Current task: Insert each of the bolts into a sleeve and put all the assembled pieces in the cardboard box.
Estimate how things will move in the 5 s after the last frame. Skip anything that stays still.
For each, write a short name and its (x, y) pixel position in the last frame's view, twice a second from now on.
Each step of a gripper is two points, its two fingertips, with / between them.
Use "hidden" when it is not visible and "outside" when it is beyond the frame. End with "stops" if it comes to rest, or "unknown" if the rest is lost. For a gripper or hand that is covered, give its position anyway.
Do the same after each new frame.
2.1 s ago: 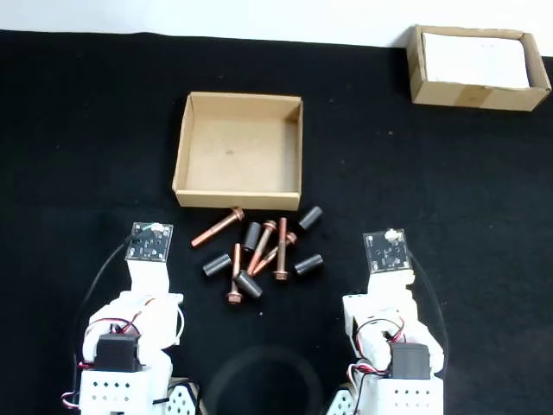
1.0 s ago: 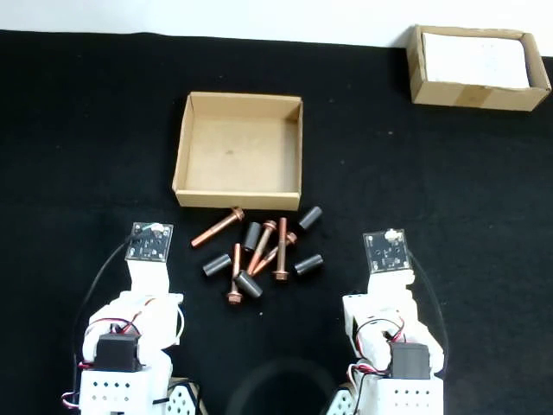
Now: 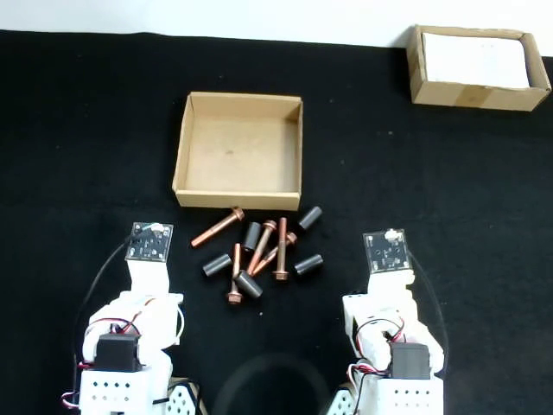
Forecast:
left gripper: (159, 268)/(166, 268) (159, 268)/(166, 268) (159, 268)/(166, 268) (159, 268)/(166, 268) (159, 268)/(166, 268) (159, 268)/(166, 268) (156, 267)/(163, 267) (143, 264)/(150, 263) (129, 260)/(137, 258) (116, 269)/(123, 266) (120, 291)/(128, 288)
right gripper: (370, 277)/(377, 276) (370, 277)/(377, 276) (370, 277)/(377, 276) (370, 277)/(377, 276) (370, 277)/(377, 276) (370, 277)/(377, 276) (370, 275)/(377, 275) (369, 268)/(377, 268) (368, 262)/(377, 262) (365, 271)/(374, 269) (328, 293)/(337, 288)

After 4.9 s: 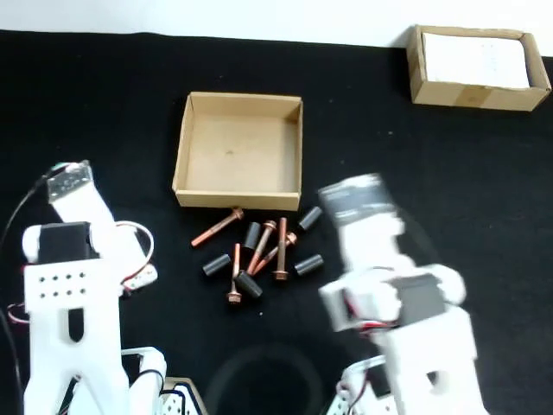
left gripper: (118, 290)/(126, 286) (126, 298)/(134, 295) (126, 297)/(134, 294) (126, 296)/(133, 292) (126, 296)/(133, 291) (126, 296)/(133, 291) (126, 296)/(133, 291) (130, 296)/(137, 291) (137, 296)/(143, 293) (148, 299)/(156, 297) (164, 298)/(173, 299)
right gripper: (340, 291)/(348, 288) (282, 297)/(292, 288) (265, 296)/(280, 282) (249, 296)/(268, 276) (237, 293)/(258, 271) (243, 284)/(258, 271) (249, 261)/(262, 251) (295, 216)/(310, 209) (350, 254)/(366, 249) (388, 288)/(403, 286) (395, 300)/(410, 298)

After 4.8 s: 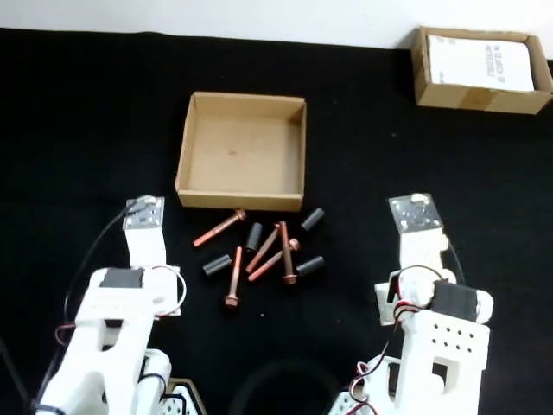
empty cardboard box: (243, 151) (243, 151) (243, 151) (243, 149) (246, 143) (247, 139) stops
copper bolt: (220, 227) (220, 227) (220, 227) (220, 226) (219, 225) hidden hidden hidden (235, 201) (226, 215) (243, 184)
dark metal sleeve: hidden hidden hidden hidden hidden hidden hidden (373, 236) (323, 257) (300, 244) (287, 237)
dark metal sleeve: (217, 265) (217, 265) (217, 265) (215, 262) (211, 258) (210, 257) (210, 257) (206, 263) hidden hidden (206, 264)
left gripper: (155, 301)/(162, 301) (179, 293)/(188, 297) (192, 259)/(212, 271) (205, 231)/(228, 256) (210, 219)/(228, 242) (213, 218)/(226, 234) (216, 219)/(224, 227) (215, 194)/(224, 203) (229, 194)/(244, 198) (215, 202)/(234, 208) (228, 163)/(250, 171)
right gripper: (391, 299)/(407, 297) (399, 301)/(415, 301) (402, 301)/(417, 301) (402, 301)/(417, 301) (398, 298)/(414, 297) (396, 295)/(411, 294) (394, 291)/(410, 290) (370, 245)/(387, 244) (314, 259)/(333, 253) (288, 247)/(309, 240) (274, 240)/(296, 232)

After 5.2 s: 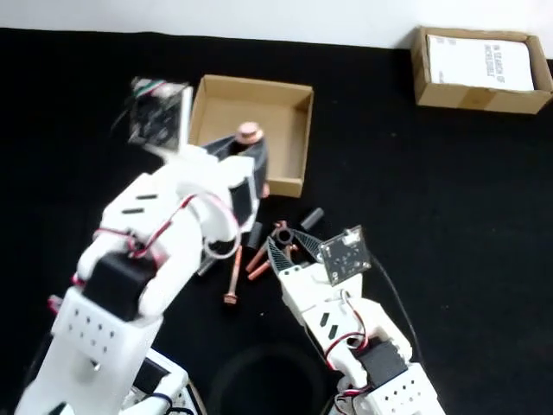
copper bolt: (257, 159) (288, 178) (312, 191) (319, 201) (317, 211) (313, 224) (315, 233) (312, 232) (284, 187) hidden hidden
dark metal sleeve: (284, 236) (302, 222) hidden hidden hidden hidden (316, 227) (321, 238) hidden hidden hidden
left gripper: (239, 136)/(263, 143) (275, 157)/(296, 169) (304, 173)/(323, 183) (314, 186)/(331, 196) (312, 198)/(328, 208) (296, 209)/(320, 225) (264, 205)/(296, 225) (192, 189)/(204, 192) (135, 218)/(146, 218) (135, 230)/(144, 230) (135, 230)/(144, 230)
right gripper: (271, 239)/(293, 230) (286, 223)/(310, 216) (289, 225)/(313, 220) (292, 226)/(316, 220) (295, 225)/(319, 220) (301, 223)/(324, 218) (303, 223)/(328, 221) (301, 226)/(324, 224) (269, 182)/(288, 174) (248, 157)/(260, 145) (258, 157)/(261, 142)

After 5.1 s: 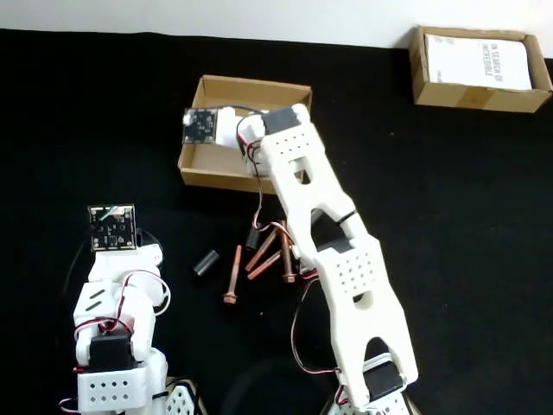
copper bolt: hidden hidden (265, 155) (263, 173) stops
dark metal sleeve: hidden hidden (260, 153) (258, 172) stops
dark metal sleeve: (312, 220) (312, 220) (312, 220) (312, 220) (312, 220) hidden hidden hidden (496, 246) (507, 263) (518, 280)
left gripper: (135, 230)/(144, 230) (135, 230)/(144, 230) (135, 231)/(144, 231) (136, 233)/(145, 233) (136, 233)/(145, 233) (136, 235)/(146, 235) (142, 238)/(151, 239) (148, 242)/(157, 245) (164, 243)/(172, 246) (216, 232)/(222, 233) (267, 221)/(273, 220)
right gripper: (260, 157)/(261, 141) (265, 150)/(273, 132) (289, 139)/(313, 140) (302, 196)/(326, 202) (300, 214)/(326, 221) (303, 217)/(322, 223) (360, 223)/(375, 232) (430, 231)/(443, 243) (488, 240)/(499, 255) (499, 255)/(508, 273) (509, 269)/(518, 290)

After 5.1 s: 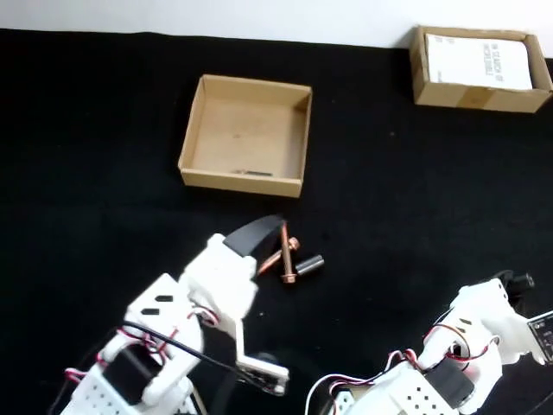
dark metal sleeve: (520, 284) (516, 283) (513, 281) (513, 281) (511, 281) (508, 280) (508, 280) (508, 280) (479, 267) (430, 246) (381, 225)
dark metal sleeve: (310, 265) hidden hidden hidden hidden (310, 265) (315, 263) (317, 262) (319, 261) (323, 259) (327, 257)
left gripper: (277, 219)/(283, 218) (302, 215)/(306, 219) (316, 225)/(318, 239) (305, 232)/(296, 253) (298, 232)/(284, 257) (297, 230)/(282, 256) (296, 237)/(288, 262) (292, 241)/(293, 258) (284, 234)/(290, 246) (276, 217)/(282, 231) (268, 200)/(275, 216)
right gripper: (511, 272)/(520, 294) (505, 272)/(516, 293) (502, 270)/(513, 290) (502, 270)/(513, 290) (500, 269)/(511, 290) (497, 269)/(509, 290) (497, 269)/(509, 290) (497, 269)/(509, 290) (467, 258)/(481, 276) (417, 240)/(435, 253) (368, 222)/(389, 229)

